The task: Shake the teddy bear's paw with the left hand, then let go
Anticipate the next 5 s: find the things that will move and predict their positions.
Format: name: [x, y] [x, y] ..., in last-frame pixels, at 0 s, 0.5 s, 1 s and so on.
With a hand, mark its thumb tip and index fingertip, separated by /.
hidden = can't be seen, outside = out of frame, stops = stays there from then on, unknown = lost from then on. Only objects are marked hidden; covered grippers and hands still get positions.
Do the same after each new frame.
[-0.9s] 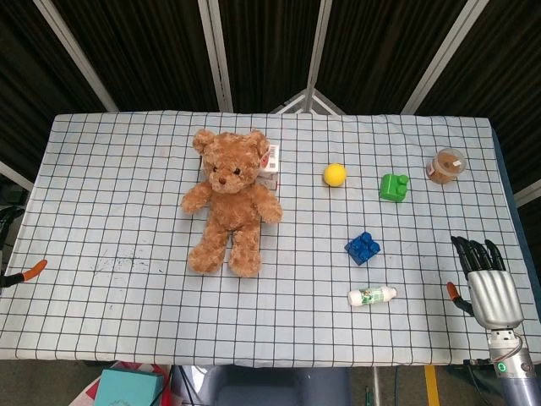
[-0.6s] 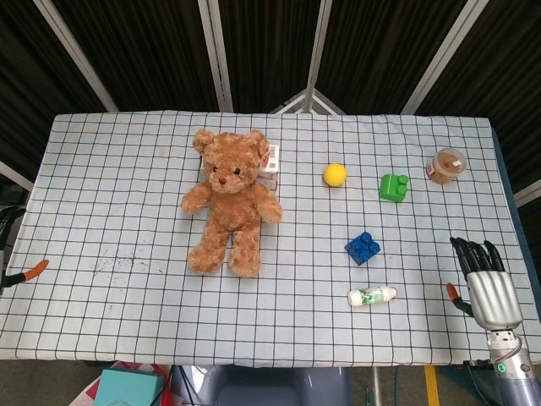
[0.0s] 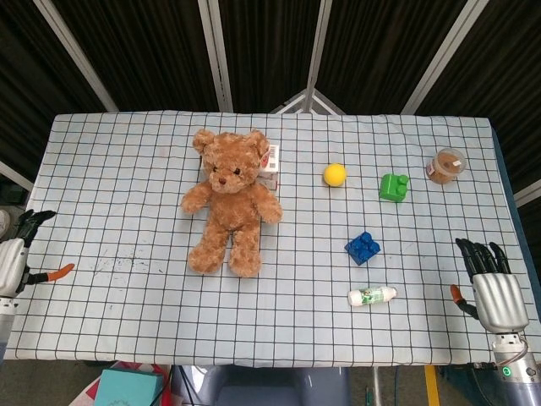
left robot hand: [74, 265]/[56, 213] [164, 240]/[155, 189] [202, 224]/[191, 180] [201, 213]/[192, 182] [198, 208]/[194, 185] [197, 205]/[194, 188] [198, 206]/[194, 189] [202, 205]/[197, 189] [198, 211]/[194, 195] [201, 211]/[196, 195] [204, 211]/[196, 187]

